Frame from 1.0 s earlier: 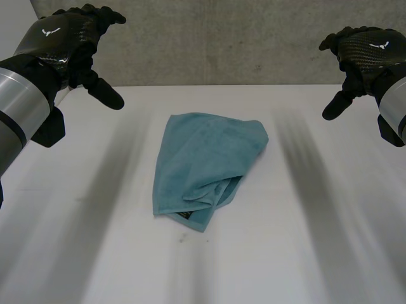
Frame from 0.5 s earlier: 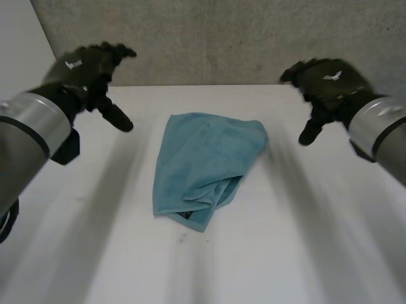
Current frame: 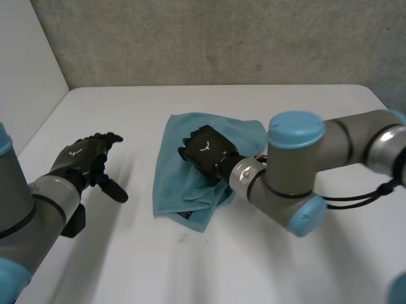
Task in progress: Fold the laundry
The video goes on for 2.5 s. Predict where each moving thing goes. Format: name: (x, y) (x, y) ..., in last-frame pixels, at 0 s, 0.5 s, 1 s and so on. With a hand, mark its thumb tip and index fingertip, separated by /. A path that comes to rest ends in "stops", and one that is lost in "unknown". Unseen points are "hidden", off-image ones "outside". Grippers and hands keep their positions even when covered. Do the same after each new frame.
teal towel: (203, 162) (208, 147) (213, 164) (218, 178) (222, 180) (226, 182)
left robot hand: (125, 199)/(122, 139) (138, 193)/(138, 130) (174, 194)/(169, 130) (206, 195)/(200, 133) (230, 192)/(227, 149) (253, 190)/(253, 164)
right robot hand: (212, 184)/(183, 158) (214, 77)/(200, 51) (233, 123)/(215, 77) (253, 164)/(233, 103) (278, 185)/(260, 126) (304, 205)/(288, 148)

